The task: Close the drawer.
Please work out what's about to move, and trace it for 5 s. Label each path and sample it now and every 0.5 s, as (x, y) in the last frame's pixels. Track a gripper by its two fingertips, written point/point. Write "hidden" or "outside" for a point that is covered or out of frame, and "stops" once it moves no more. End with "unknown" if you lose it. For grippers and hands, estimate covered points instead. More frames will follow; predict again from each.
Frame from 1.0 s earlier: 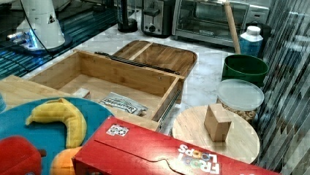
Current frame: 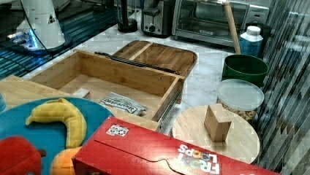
wooden drawer with black handle: (108, 89) (108, 89) (108, 89) (108, 89) (108, 89) (107, 89) (105, 91) (101, 95) (97, 98) (89, 105) (80, 113)
black robot gripper: outside outside outside (152, 40)/(154, 39) (148, 48)/(150, 47) (143, 58)/(145, 57) (140, 68)/(142, 67) (137, 71)/(139, 70) (134, 75)/(136, 74) (123, 82)/(125, 81) (107, 89)/(109, 88)

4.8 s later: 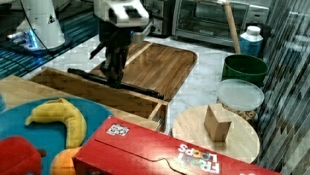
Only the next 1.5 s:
wooden drawer with black handle: (83, 110) (75, 117) (68, 123) (65, 126)
black robot gripper: (113, 87)/(115, 87) (98, 92)/(101, 90) (83, 96)/(86, 94) (75, 96)/(77, 95)

